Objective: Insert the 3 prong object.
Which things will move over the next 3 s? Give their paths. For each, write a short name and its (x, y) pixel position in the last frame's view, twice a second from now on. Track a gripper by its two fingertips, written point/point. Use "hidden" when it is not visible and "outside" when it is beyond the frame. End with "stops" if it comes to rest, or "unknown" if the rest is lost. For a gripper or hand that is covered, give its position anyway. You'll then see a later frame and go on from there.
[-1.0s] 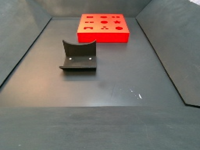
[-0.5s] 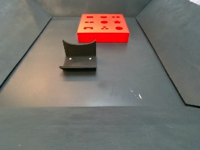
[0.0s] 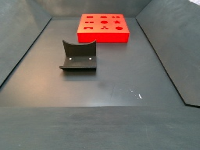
brown three-prong object: hidden (108, 1) (105, 5) (103, 9) (103, 13) (104, 15) (104, 17)
robot gripper: outside outside (98, 1)/(107, 0) (97, 5)/(107, 3) (97, 9)/(107, 6) (98, 11)/(107, 9) (99, 14)/(107, 12)

